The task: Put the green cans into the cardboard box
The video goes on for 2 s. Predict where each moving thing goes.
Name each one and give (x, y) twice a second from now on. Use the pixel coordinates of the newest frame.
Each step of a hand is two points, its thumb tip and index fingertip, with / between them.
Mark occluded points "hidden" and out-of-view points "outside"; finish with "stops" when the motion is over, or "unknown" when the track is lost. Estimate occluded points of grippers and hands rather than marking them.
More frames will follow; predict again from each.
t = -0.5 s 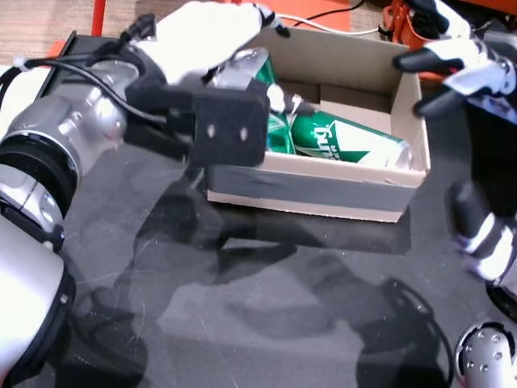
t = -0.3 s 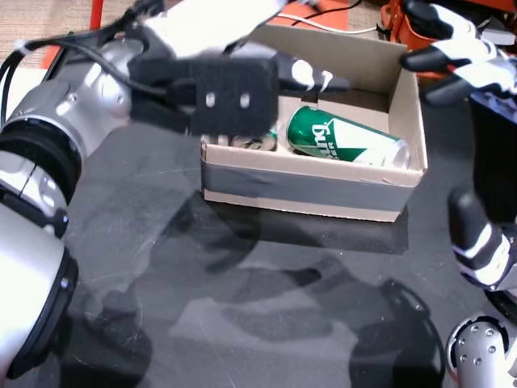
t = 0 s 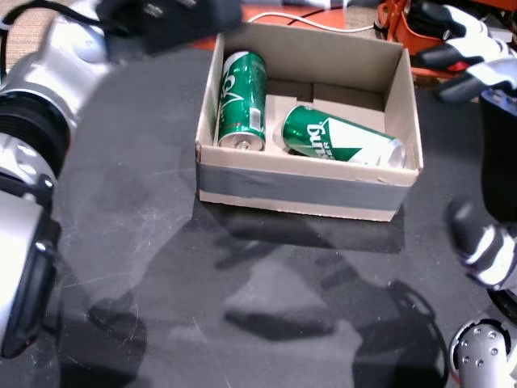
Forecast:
left robot hand: (376, 2)/(343, 0) outside (103, 21)/(79, 15) (50, 65)/(30, 38) (19, 92)/(0, 53)
right robot hand: (456, 204)/(437, 95) (459, 234)/(469, 75) (504, 193)/(515, 61) (503, 198)/(515, 68) (502, 200)/(515, 73)

